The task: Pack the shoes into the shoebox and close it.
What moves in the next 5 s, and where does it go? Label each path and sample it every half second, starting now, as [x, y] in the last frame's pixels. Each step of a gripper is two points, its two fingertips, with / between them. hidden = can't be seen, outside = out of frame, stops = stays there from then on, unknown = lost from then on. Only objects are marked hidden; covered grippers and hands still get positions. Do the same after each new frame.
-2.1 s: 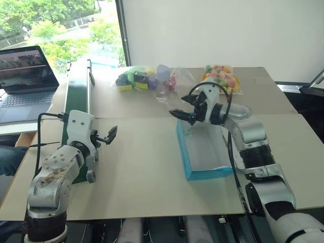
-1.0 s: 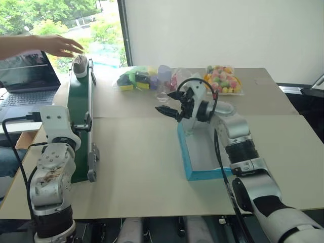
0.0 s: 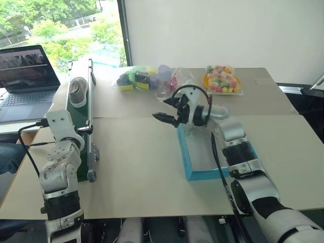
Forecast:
gray sneaker with white sole: [78, 92] [75, 108] [82, 106] [119, 85] [169, 71] [175, 73] [192, 83] [203, 122] [210, 140] stops
left gripper: [89, 120]/[59, 121] [92, 118]/[63, 120] [87, 117]/[76, 116] [120, 101]/[112, 98] [165, 94]/[154, 91] [167, 102]/[150, 97] [161, 118]/[145, 106] [163, 139]/[153, 119] [164, 145]/[155, 123] [160, 138]/[150, 117] [140, 119]/[123, 104]
right gripper: [152, 114]/[163, 101] [154, 116]/[165, 102] [156, 113]/[167, 100] [163, 88]/[170, 83] [176, 58]/[174, 64] [182, 60]/[180, 65] [197, 70]/[196, 73] [201, 110]/[202, 108] [204, 129]/[205, 124] [200, 127]/[204, 119] [180, 108]/[196, 96]

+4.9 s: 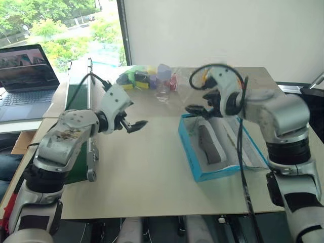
gray sneaker with white sole: hidden [16, 56] [65, 66] [71, 78] [69, 92] [66, 108] [63, 115] [90, 91] [148, 71] [173, 74] [185, 91]
left gripper: [148, 121]/[133, 103] [109, 108]/[83, 105] [86, 113]/[57, 115] [79, 116]/[50, 120] [69, 121]/[39, 123] [68, 126]/[39, 124] [67, 125]/[52, 123] [95, 98]/[85, 96] [151, 80]/[142, 78] [175, 85]/[166, 81] [174, 97]/[162, 91]
right gripper: [185, 108]/[202, 97] [159, 108]/[172, 94] [148, 116]/[160, 101] [151, 119]/[162, 105] [151, 120]/[162, 106] [150, 120]/[162, 107] [153, 118]/[165, 104] [155, 102]/[169, 91] [171, 65]/[178, 76] [177, 60]/[180, 71] [186, 78]/[186, 81]

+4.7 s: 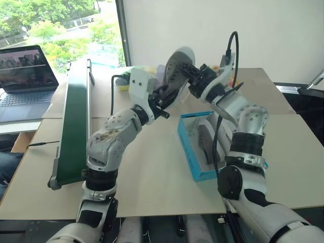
gray sneaker with white sole: [211, 141] [211, 141] [211, 141] [211, 138] [210, 133] [205, 132] [202, 132] [203, 132] [203, 131] [200, 129] [196, 125]
gray sneaker with white sole: [176, 77] [191, 100] [207, 124] [203, 132] [199, 138] [193, 138] [191, 139] [192, 139] [191, 138] [189, 137] [187, 134]
blue shoebox with hinged lid: [219, 145] [219, 145] [219, 145] [216, 141] [212, 136] [208, 136] [206, 137] [206, 137] [206, 137] [204, 134] [200, 131]
left gripper: [178, 90]/[168, 85] [171, 102]/[159, 95] [165, 114]/[150, 105] [164, 116]/[149, 106] [164, 117]/[148, 108] [165, 131]/[153, 118] [168, 137]/[157, 122] [173, 138]/[165, 121] [179, 136]/[173, 119] [172, 134]/[165, 118] [165, 134]/[157, 117]
right gripper: [179, 64]/[178, 69] [191, 88]/[192, 89] [204, 112]/[206, 108] [199, 124]/[200, 119] [192, 133]/[193, 126] [183, 119]/[190, 110] [177, 102]/[193, 93] [201, 125]/[214, 120] [231, 160]/[239, 159] [230, 153]/[236, 153] [225, 146]/[230, 145]

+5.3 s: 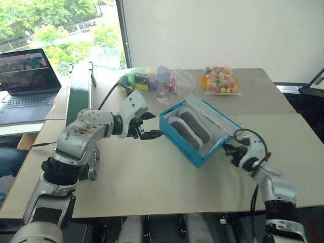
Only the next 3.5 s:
gray sneaker with white sole: [195, 125] [192, 126] [183, 128] [184, 126] [183, 125] hidden hidden hidden
gray sneaker with white sole: [185, 134] [181, 133] [168, 132] [170, 131] [169, 131] hidden hidden hidden
blue shoebox with hinged lid: [199, 131] [195, 131] [187, 131] [189, 130] [188, 127] [179, 129] stops
left gripper: [164, 133]/[156, 116] [161, 130]/[152, 113] [163, 129]/[154, 112] [166, 128]/[156, 111] [165, 128]/[156, 112] [163, 129]/[153, 113] [158, 132]/[148, 116] [153, 135]/[143, 119]
right gripper: [223, 145]/[227, 145] [214, 150]/[218, 147] [199, 153]/[203, 149] [207, 148]/[211, 145] [207, 131]/[212, 129] [190, 117]/[195, 117] [183, 118]/[188, 117] [175, 120]/[181, 116]

